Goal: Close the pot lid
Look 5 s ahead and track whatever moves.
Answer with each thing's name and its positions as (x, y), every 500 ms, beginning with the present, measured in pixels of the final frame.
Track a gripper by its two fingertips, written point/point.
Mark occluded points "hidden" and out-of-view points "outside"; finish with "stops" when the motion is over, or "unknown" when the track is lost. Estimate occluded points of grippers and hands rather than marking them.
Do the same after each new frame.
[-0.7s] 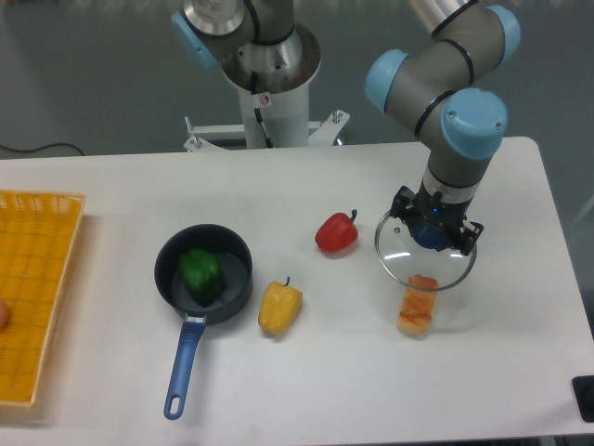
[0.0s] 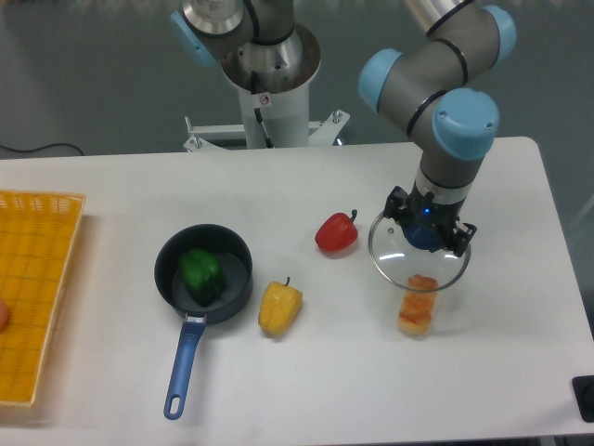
glass pot lid with blue knob: (420, 250) (372, 256) (325, 262) (261, 259) (222, 252) (210, 252) (205, 256) (199, 260) stops
gripper: (432, 249)/(406, 234) (406, 251)/(379, 236) (345, 264)/(319, 248) (266, 263)/(241, 247) (226, 256)/(204, 239) (221, 253)/(200, 238) (216, 265)/(195, 249) (205, 266)/(185, 249) (203, 266)/(183, 249) (206, 266)/(185, 249) (208, 267)/(187, 250)

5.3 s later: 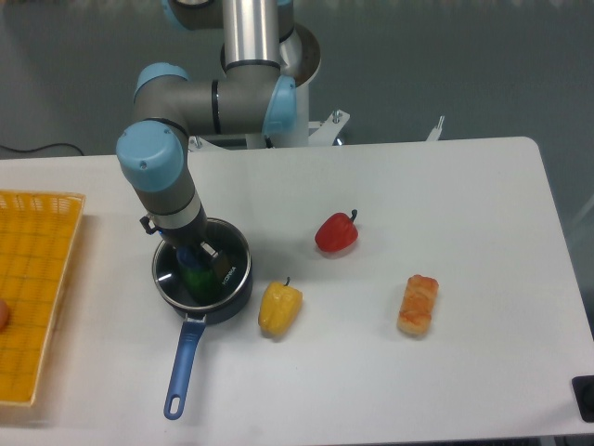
gripper: (210, 267)/(189, 250) (210, 268)/(190, 251) (211, 269)/(190, 253) (210, 269)/(190, 252) (211, 270)/(190, 253) (211, 270)/(189, 252) (215, 274)/(181, 245) (199, 260)/(166, 231) (233, 238)/(195, 213) (359, 224)/(326, 188) (459, 238)/(426, 198)

